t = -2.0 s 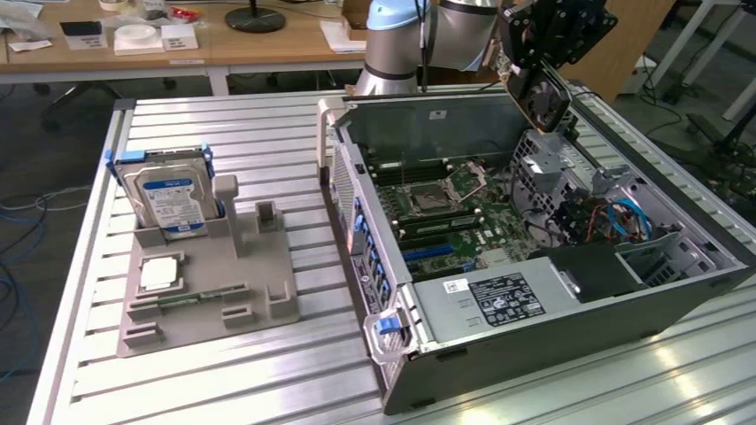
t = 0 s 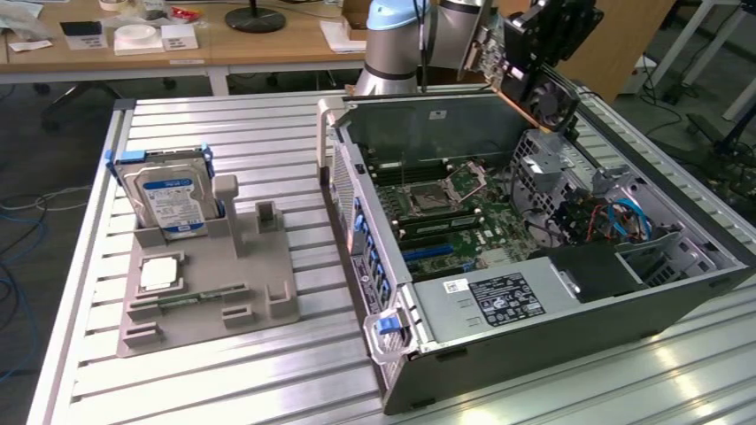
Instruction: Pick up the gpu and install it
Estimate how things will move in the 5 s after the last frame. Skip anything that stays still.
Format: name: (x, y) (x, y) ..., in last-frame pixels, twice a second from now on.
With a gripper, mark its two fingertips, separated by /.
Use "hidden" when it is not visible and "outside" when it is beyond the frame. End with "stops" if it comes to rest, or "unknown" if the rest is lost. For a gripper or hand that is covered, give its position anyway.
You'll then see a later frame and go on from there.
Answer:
graphics card: (528, 83) (526, 83) (524, 83) (523, 84) (521, 84) (518, 86) (515, 88) (512, 91) (509, 94) (505, 98) (502, 102)
gripper: (526, 91)/(516, 94) (524, 93)/(515, 96) (523, 94)/(514, 98) (522, 94)/(514, 99) (521, 95)/(514, 100) (519, 96)/(513, 102) (517, 98)/(513, 104) (515, 101)/(511, 107) (511, 105)/(508, 112) (507, 111)/(504, 118) (505, 113)/(504, 121)

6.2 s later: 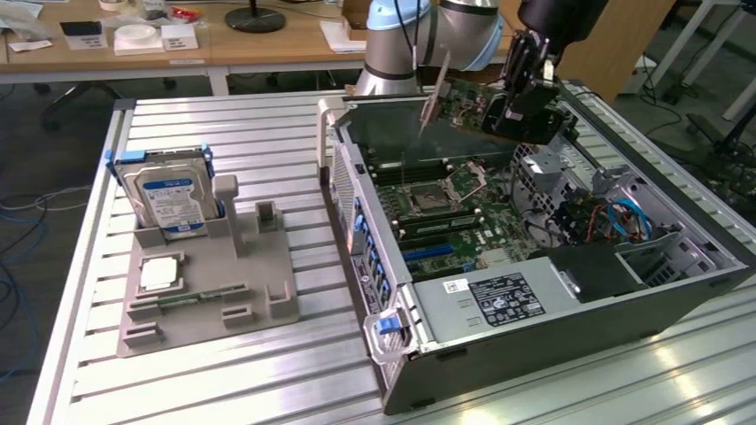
graphics card: (495, 111) (494, 115) (494, 118) (495, 121) (495, 123) (494, 125) (494, 127) (494, 129) stops
gripper: (500, 121)/(502, 130) (499, 124)/(502, 133) (497, 128)/(501, 137) (497, 130)/(503, 139) (502, 131)/(508, 140) (502, 132)/(507, 141) (500, 134)/(506, 143) stops

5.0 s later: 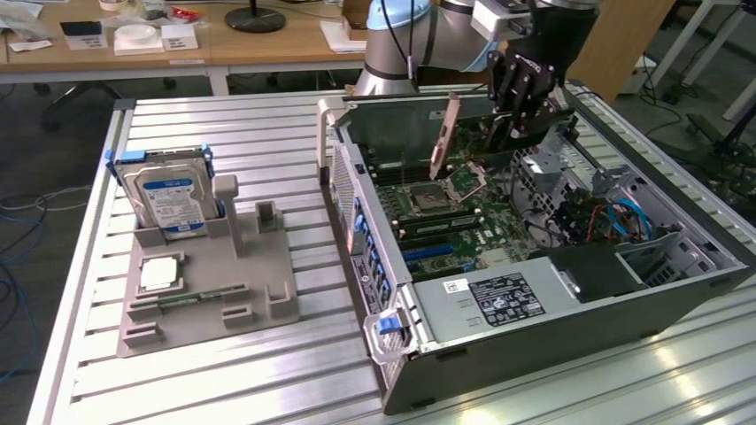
graphics card: (495, 135) (494, 135) (493, 135) (492, 135) (490, 135) (486, 137) (481, 139) (476, 142) (472, 146) (468, 155) (464, 160)
gripper: (497, 138)/(505, 147) (497, 138)/(505, 147) (496, 138)/(504, 147) (495, 138)/(503, 147) (494, 138)/(502, 147) (493, 138)/(501, 147) (492, 140)/(499, 150) (487, 144)/(493, 153) (478, 150)/(485, 159) (477, 157)/(483, 167) (475, 163)/(481, 173)

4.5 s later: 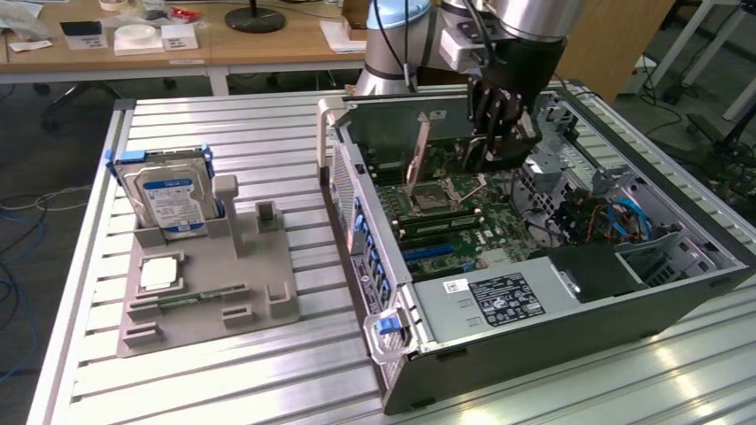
graphics card: (468, 155) (464, 160) (461, 165) (458, 170) (455, 175) (452, 180) (450, 185) (449, 191) (448, 194) stops
gripper: (477, 157)/(483, 167) (475, 163)/(481, 173) (471, 168)/(477, 177) (468, 173)/(474, 182) (466, 178)/(472, 187) (460, 183)/(465, 192) (459, 188)/(464, 197) (460, 192)/(465, 202) (459, 196)/(464, 206) stops

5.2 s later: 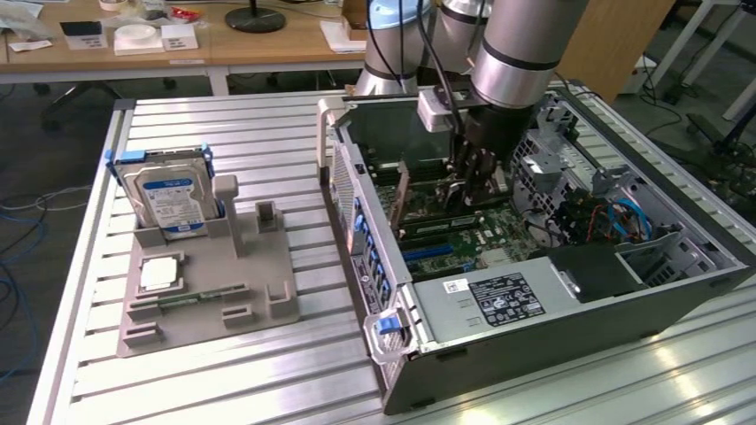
graphics card: (446, 198) (446, 201) (444, 205) (443, 209) (442, 211) (441, 212) (440, 214) (439, 217) (437, 219) stops
gripper: (457, 199)/(463, 209) (457, 203)/(462, 213) (455, 206)/(460, 216) (453, 209)/(458, 219) (451, 211)/(456, 221) (449, 214)/(454, 224) (449, 216)/(454, 226) (447, 218)/(452, 228) (447, 220)/(452, 230) stops

